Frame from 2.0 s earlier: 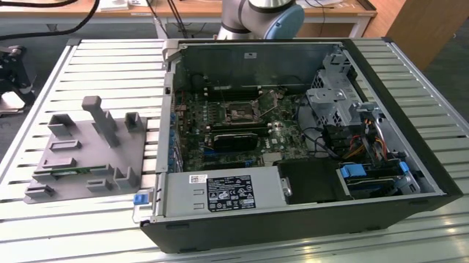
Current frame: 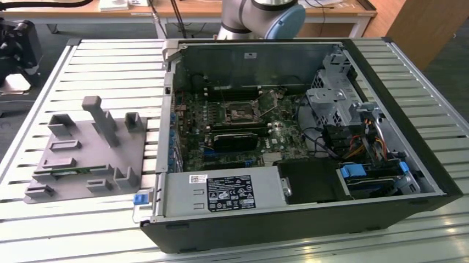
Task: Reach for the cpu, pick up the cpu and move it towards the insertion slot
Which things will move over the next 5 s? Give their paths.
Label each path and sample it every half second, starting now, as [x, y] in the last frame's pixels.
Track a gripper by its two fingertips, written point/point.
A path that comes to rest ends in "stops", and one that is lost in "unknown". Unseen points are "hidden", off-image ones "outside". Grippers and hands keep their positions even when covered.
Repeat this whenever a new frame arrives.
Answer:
silver square cpu: [14, 84] [26, 84] [40, 83] [54, 83] [66, 83] [79, 82] [92, 82] [100, 81] [108, 80] [117, 79] [128, 78]
gripper: [38, 81]/[7, 83] [50, 81]/[20, 82] [63, 80]/[33, 82] [76, 80]/[46, 81] [88, 80]/[58, 81] [100, 79]/[71, 80] [112, 79]/[84, 80] [124, 78]/[96, 79] [131, 77]/[102, 78] [136, 75]/[108, 76] [146, 75]/[118, 76]

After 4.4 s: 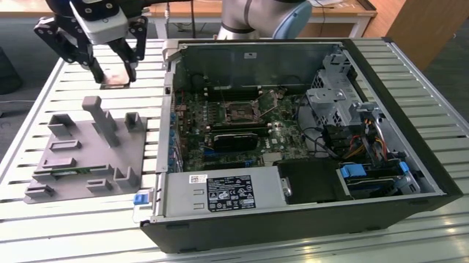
silver square cpu: [115, 79] [126, 78] [137, 78] [148, 77] [158, 77] [169, 75] [180, 74] [189, 72] [197, 70] [205, 67] [211, 63]
gripper: [135, 75]/[106, 77] [144, 75]/[116, 76] [155, 75]/[127, 76] [165, 74]/[138, 75] [176, 74]/[149, 75] [188, 73]/[161, 75] [198, 72]/[171, 73] [206, 70]/[180, 71] [213, 68]/[188, 69] [220, 65]/[196, 66] [226, 61]/[202, 62]

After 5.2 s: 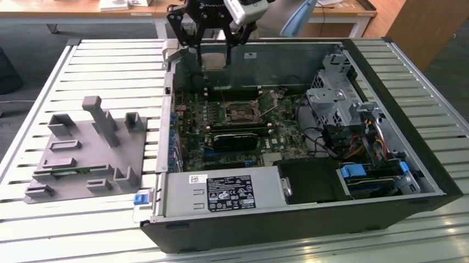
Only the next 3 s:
silver square cpu: [214, 61] [220, 59] [226, 57] [232, 56] [236, 55] [239, 55] [240, 55]
gripper: [228, 59]/[204, 60] [233, 56]/[210, 57] [239, 55]/[216, 56] [245, 54]/[222, 55] [249, 53]/[227, 54] stops

